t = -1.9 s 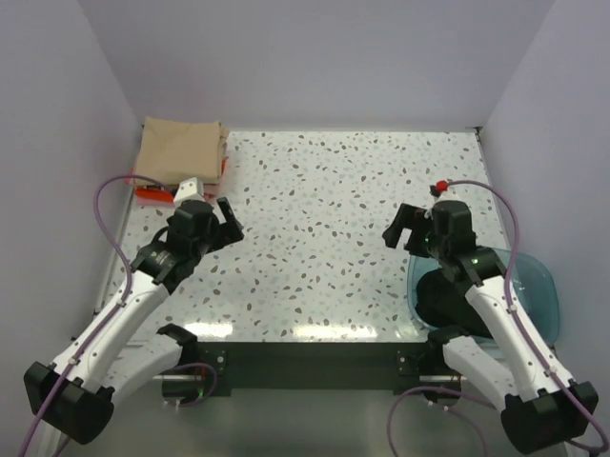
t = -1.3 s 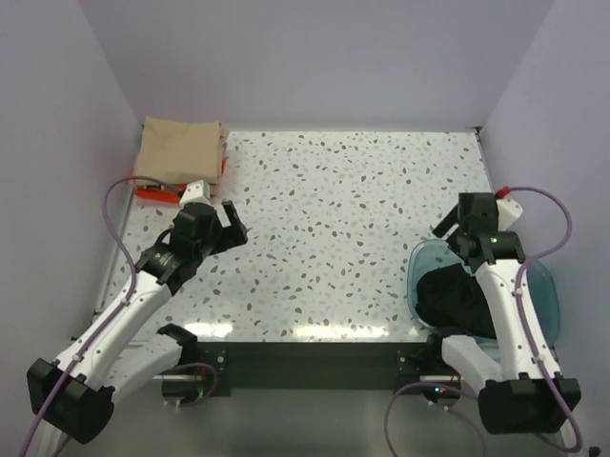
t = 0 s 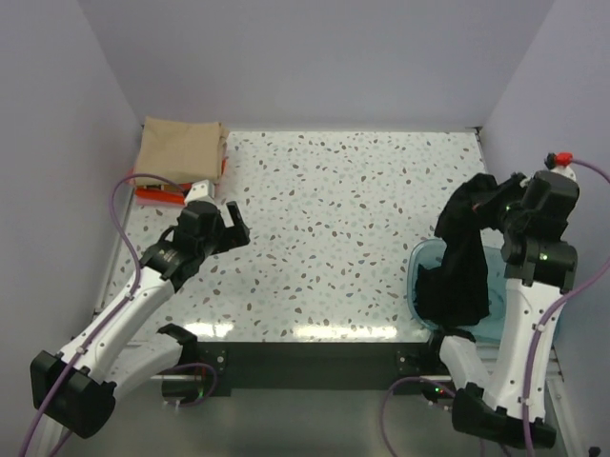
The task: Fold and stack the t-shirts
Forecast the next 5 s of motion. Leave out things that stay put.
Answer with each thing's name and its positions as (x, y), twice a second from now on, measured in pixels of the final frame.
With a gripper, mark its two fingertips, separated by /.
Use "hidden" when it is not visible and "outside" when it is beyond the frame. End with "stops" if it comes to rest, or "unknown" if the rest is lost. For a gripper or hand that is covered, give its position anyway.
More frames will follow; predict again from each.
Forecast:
black t-shirt: (457, 259) (332, 172) (282, 164) (313, 205) (326, 223) (324, 224) (322, 224) (305, 226) (305, 223) (320, 208) (322, 103)
robot's left gripper: (215, 238)/(248, 230) (209, 246)/(241, 235) (197, 250)/(230, 236) (212, 249)/(244, 237) (223, 243)/(249, 231) (242, 224)/(243, 223) (240, 230)/(240, 230) (230, 216)/(230, 216) (182, 162)/(183, 162) (178, 127)/(178, 127) (179, 43)/(179, 43)
robot's right gripper: (475, 195)/(475, 196) (315, 103)/(316, 103) (343, 144)/(346, 144) (379, 193)/(409, 202) (352, 228)/(383, 225) (307, 259)/(336, 250) (309, 260)/(316, 258) (338, 241)/(338, 241) (411, 180)/(411, 181) (423, 119)/(424, 119) (431, 55)/(431, 55)

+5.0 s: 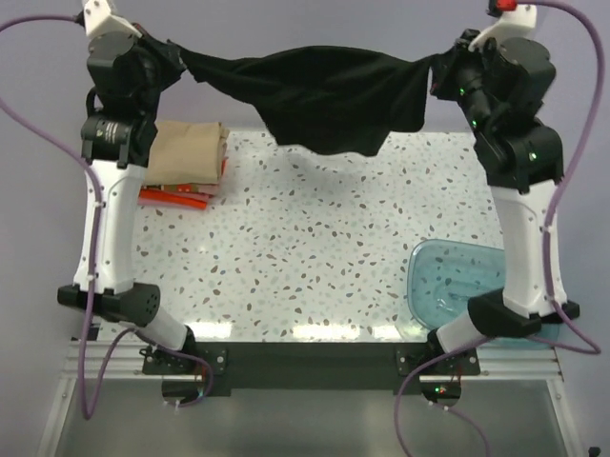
black t-shirt: (322, 95) (307, 218) (311, 234) (315, 234) (317, 229) (322, 219) (322, 214) (322, 213) (321, 208) (319, 201) (317, 198)
robot's left gripper: (175, 46)/(175, 46) (172, 189)/(188, 180) (182, 218)/(213, 201) (218, 255)/(247, 244) (228, 216)/(256, 208) (254, 156)/(280, 151) (251, 152)/(277, 147) (250, 175)/(277, 169) (253, 176)/(280, 173) (247, 164)/(273, 161) (249, 162)/(276, 160)
robot's right gripper: (435, 57)/(436, 57) (400, 237)/(409, 238) (369, 206)/(402, 208) (341, 182)/(369, 180) (360, 203)/(389, 205) (364, 234)/(394, 241) (357, 179)/(388, 186) (343, 162)/(370, 166) (357, 158)/(383, 165) (378, 149)/(402, 160) (376, 149)/(403, 157)

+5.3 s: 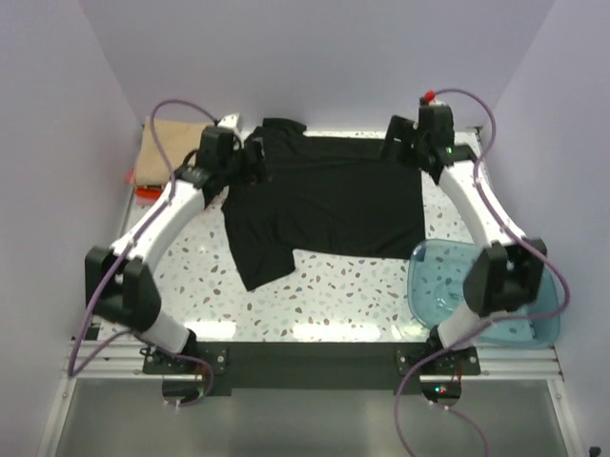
black t-shirt: (317, 198) (317, 198) (317, 198) (317, 198) (317, 198) (317, 198) (317, 196) (320, 190) (322, 184) (322, 179) (322, 177)
robot's left gripper: (240, 178)/(271, 174) (223, 275)/(253, 265) (227, 287)/(256, 277) (233, 291)/(259, 282) (248, 285)/(260, 281) (255, 281)/(255, 281) (255, 268)/(256, 268) (264, 229)/(264, 229) (259, 186)/(259, 186) (257, 164)/(257, 164) (253, 157)/(253, 157)
robot's right gripper: (378, 153)/(409, 162) (384, 216)/(417, 223) (408, 235)/(439, 236) (413, 243)/(435, 245) (411, 249)/(429, 251) (412, 251)/(420, 252) (416, 251)/(417, 251) (417, 232)/(417, 233) (414, 219)/(414, 219) (411, 205)/(412, 205) (410, 200)/(411, 200)

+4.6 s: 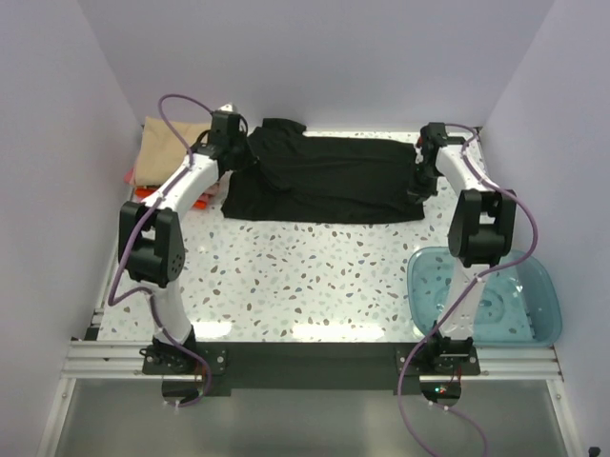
robot's left gripper: (254, 160)/(254, 160) (254, 157)/(254, 157) (241, 155)/(266, 143) (253, 197)/(280, 187) (263, 190)/(288, 180) (270, 183)/(294, 172) (277, 175)/(300, 165) (280, 148)/(302, 139) (268, 169)/(294, 161) (274, 190)/(298, 180) (287, 161)/(310, 152)
robot's right gripper: (411, 204)/(411, 204) (411, 199)/(411, 199) (405, 186)/(430, 195) (367, 204)/(396, 209) (366, 195)/(394, 201) (376, 174)/(404, 182) (380, 198)/(409, 206) (382, 198)/(411, 205) (380, 201)/(409, 208) (380, 203)/(409, 209) (379, 207)/(408, 213)

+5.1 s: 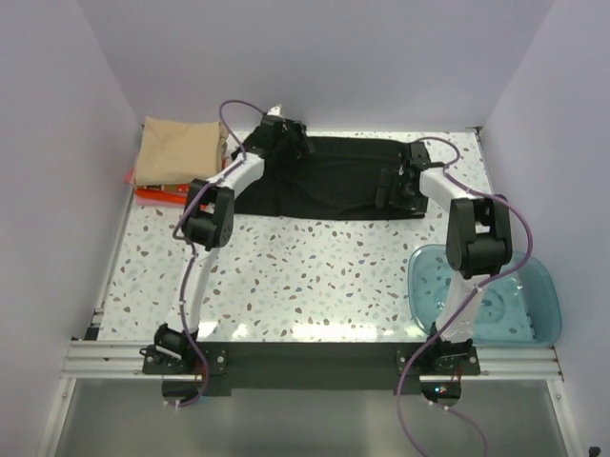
black t-shirt: (322, 176) (322, 176) (322, 175) (320, 198) (316, 217) stops
robot's left gripper: (291, 157)/(314, 148) (264, 148)/(293, 141) (248, 195)/(273, 185) (236, 230)/(262, 218) (228, 262)/(256, 249) (246, 238)/(274, 226) (260, 231)/(287, 220) (262, 229)/(289, 218) (276, 206)/(302, 196) (271, 187)/(300, 178) (255, 130)/(286, 124)
robot's right gripper: (379, 207)/(408, 212) (355, 205)/(385, 203) (360, 206)/(388, 206) (367, 233)/(396, 236) (371, 242)/(401, 247) (371, 233)/(401, 238) (370, 246)/(399, 250) (362, 226)/(390, 228) (367, 211)/(396, 213) (373, 209)/(404, 212) (377, 190)/(410, 194)

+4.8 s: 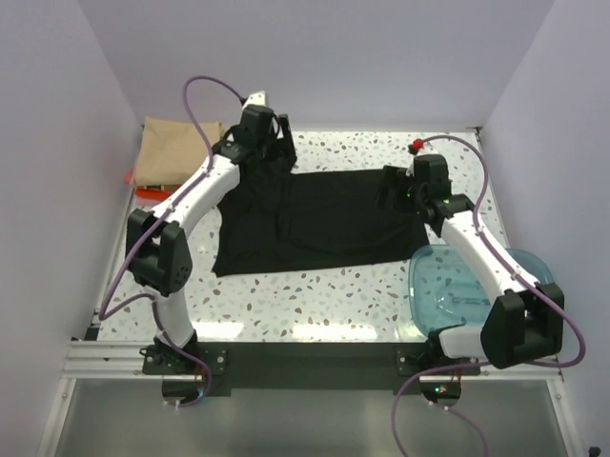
black t-shirt: (315, 218) (315, 218) (315, 218) (315, 218) (315, 218) (315, 218) (315, 217) (317, 217) (320, 219) (321, 225) (322, 230)
robot's left gripper: (259, 153)/(290, 147) (246, 140)/(275, 137) (254, 150)/(279, 149) (262, 146)/(268, 146) (265, 147)/(265, 147) (265, 145)/(265, 145) (265, 146)/(265, 146) (265, 144)/(265, 144) (264, 162)/(264, 163) (259, 190)/(260, 190) (251, 208)/(251, 208)
robot's right gripper: (376, 198)/(408, 201) (385, 183)/(417, 189) (388, 184)/(419, 190) (387, 186)/(417, 192) (385, 164)/(414, 170) (389, 171)/(410, 173) (392, 170)/(408, 172) (396, 169)/(397, 169) (394, 175)/(395, 175) (398, 179)/(399, 179) (400, 187)/(402, 187)

